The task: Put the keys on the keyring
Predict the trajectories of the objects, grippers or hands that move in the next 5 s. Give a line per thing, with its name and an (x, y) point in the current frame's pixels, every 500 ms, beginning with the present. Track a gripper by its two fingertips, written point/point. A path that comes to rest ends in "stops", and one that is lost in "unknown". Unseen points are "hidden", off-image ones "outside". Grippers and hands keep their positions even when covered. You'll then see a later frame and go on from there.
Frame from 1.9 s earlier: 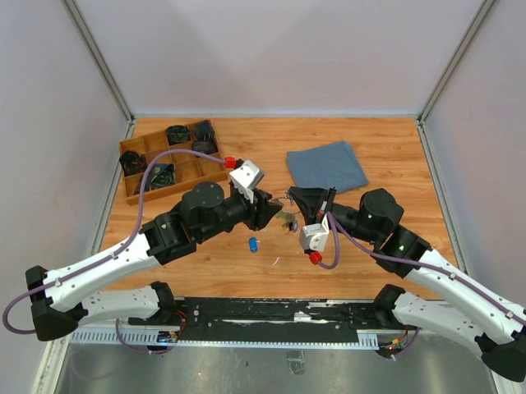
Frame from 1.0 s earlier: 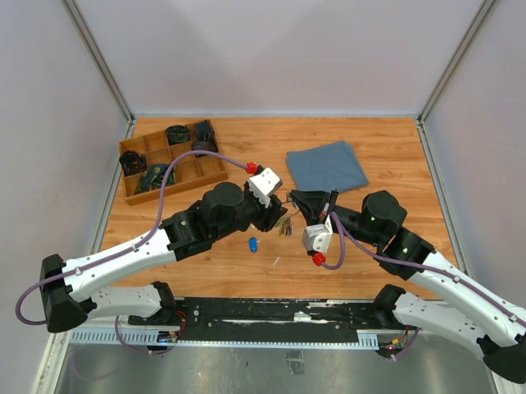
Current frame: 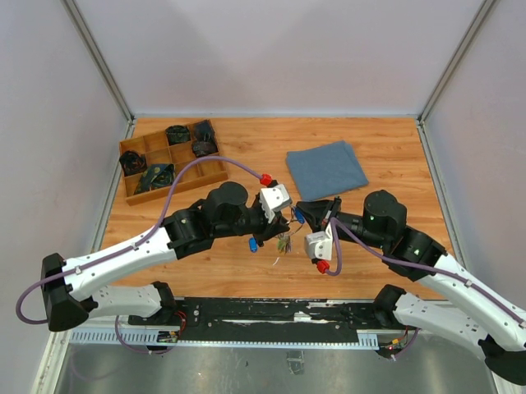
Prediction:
large metal keyring with tagged keys: (288, 234) (287, 240) (290, 243) (291, 241) (289, 239) (288, 236) (300, 239) (284, 248) stops
key with blue tag: (298, 215) (297, 220) (299, 222) (299, 227) (293, 235) (288, 243) (312, 247) (291, 224) stops
robot's left gripper: (290, 227)/(290, 228) (291, 235)/(291, 236) (293, 238)/(293, 239) (295, 241)/(296, 241) (293, 239)/(293, 239) (290, 226)/(291, 226) (303, 227)/(304, 227) (260, 226)/(273, 230) (242, 213)/(257, 216) (225, 209)/(241, 211) (204, 201)/(222, 202)
robot's right gripper: (297, 204)/(297, 203) (296, 211)/(295, 210) (299, 210)/(301, 198) (312, 226)/(314, 210) (317, 225)/(327, 204) (318, 229)/(333, 211) (336, 219)/(361, 206) (329, 228)/(356, 214) (310, 247)/(336, 231) (286, 237)/(297, 229) (259, 230)/(264, 226)

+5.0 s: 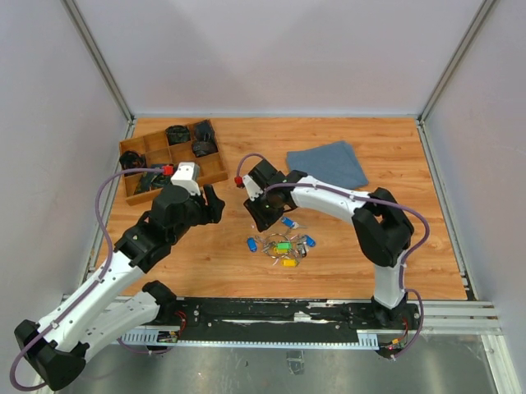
large metal keyring with tagged keys: (284, 248) (284, 248) (284, 248) (285, 247) (285, 237) (284, 221) (284, 207) (306, 247) (295, 261) stops
key with blue tag: (290, 223) (290, 223) (290, 223) (290, 223) (290, 220) (289, 215) (289, 212) (319, 243) (316, 248) (314, 245) (313, 245)
key with blue tag: (251, 245) (251, 245) (251, 245) (251, 245) (249, 239) (245, 231) (242, 223) stops
robot's left gripper: (205, 201)/(223, 201) (202, 202)/(220, 203) (202, 202)/(220, 203) (202, 202)/(221, 203) (213, 192)/(230, 195) (238, 178)/(254, 187) (241, 169)/(258, 178) (225, 180)/(244, 187) (209, 184)/(228, 189) (209, 191)/(228, 195) (210, 192)/(229, 196)
robot's right gripper: (260, 230)/(265, 226) (259, 238)/(263, 233) (258, 239)/(261, 236) (259, 237)/(260, 236) (263, 207)/(263, 206) (277, 172)/(278, 171) (287, 181)/(289, 180) (299, 235)/(300, 234) (251, 240)/(257, 231) (270, 238)/(277, 228) (267, 238)/(276, 229)

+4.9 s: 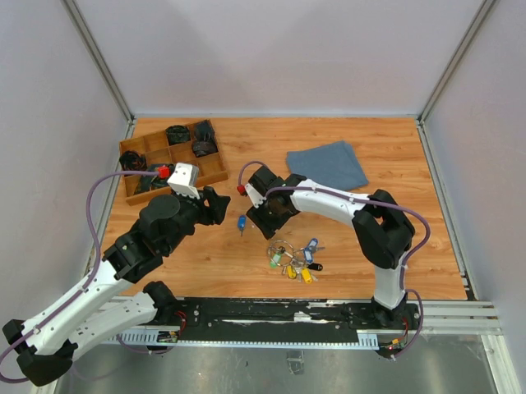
large metal keyring with tagged keys: (291, 259) (291, 259) (291, 259) (292, 259) (296, 258) (301, 255) (301, 255) (301, 255) (301, 255) (292, 244) (280, 227)
key with blue tag: (313, 245) (313, 245) (313, 245) (314, 245) (321, 245) (325, 245) (325, 245) (325, 245) (325, 245) (310, 234) (293, 222)
robot's left gripper: (210, 192)/(229, 196) (209, 192)/(228, 196) (201, 192)/(221, 196) (199, 192)/(221, 196) (199, 192)/(221, 196) (199, 192)/(221, 196) (199, 192)/(221, 196) (198, 192)/(220, 196) (198, 192)/(220, 196) (198, 192)/(220, 196) (202, 191)/(224, 196)
robot's right gripper: (267, 238)/(276, 228) (265, 243)/(274, 235) (267, 239)/(278, 229) (293, 251)/(304, 240) (305, 244)/(315, 233) (286, 225)/(294, 212) (274, 235)/(282, 225) (279, 235)/(288, 227) (285, 236)/(287, 234) (278, 227)/(278, 226) (271, 205)/(271, 204)

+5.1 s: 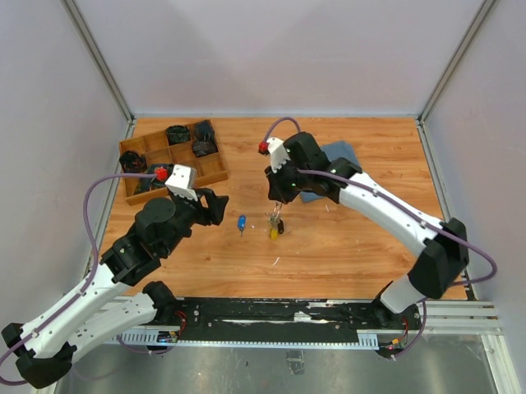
large metal keyring with tagged keys: (276, 220) (274, 199) (270, 188) (265, 187) (260, 187) (256, 188) (253, 194) stops
robot's left gripper: (206, 190)/(228, 195) (236, 169)/(260, 180) (247, 161)/(268, 172) (252, 158)/(269, 166) (257, 160)/(263, 163) (256, 162)/(256, 162) (250, 165)/(250, 166) (250, 169)/(251, 169) (251, 170)/(251, 170) (253, 171)/(253, 172) (247, 170)/(255, 174)
robot's right gripper: (270, 197)/(270, 196) (270, 166)/(271, 166) (269, 153)/(269, 153) (262, 156)/(263, 155) (259, 157)/(260, 157) (265, 154)/(278, 150) (257, 155)/(270, 149) (253, 166)/(262, 163) (252, 164)/(260, 161) (250, 165)/(253, 164) (251, 166)/(251, 166)

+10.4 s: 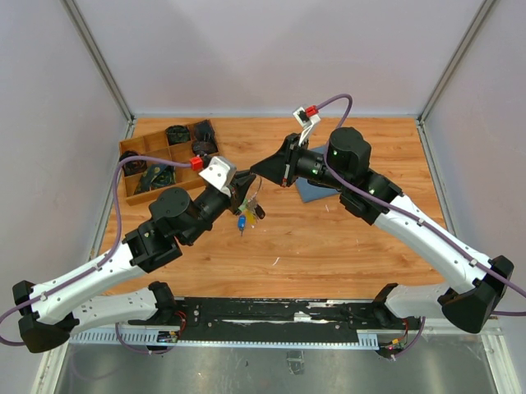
large metal keyring with tagged keys: (253, 201) (251, 199) (247, 196) (240, 200) (222, 198) (206, 197) (205, 199) (204, 200) (204, 201) (210, 201) (227, 201)
key with blue tag: (242, 223) (242, 223) (242, 223) (242, 223) (242, 223) (242, 223) (242, 223) (242, 223) (242, 223) (244, 219) (256, 205)
robot's left gripper: (254, 172)/(256, 174) (252, 173)/(254, 174) (248, 172)/(249, 173) (233, 167)/(234, 168) (207, 167)/(209, 168) (203, 171)/(205, 172) (202, 171)/(203, 172) (201, 171)/(203, 172) (201, 171)/(203, 172) (201, 171)/(203, 171) (214, 167)/(216, 168)
robot's right gripper: (251, 167)/(252, 167) (260, 162)/(267, 157) (275, 169)/(287, 162) (273, 192)/(285, 185) (254, 229)/(262, 224) (244, 229)/(250, 226) (242, 227)/(247, 225) (243, 226)/(246, 225) (242, 227)/(245, 226) (246, 221)/(247, 221) (262, 193)/(262, 192)

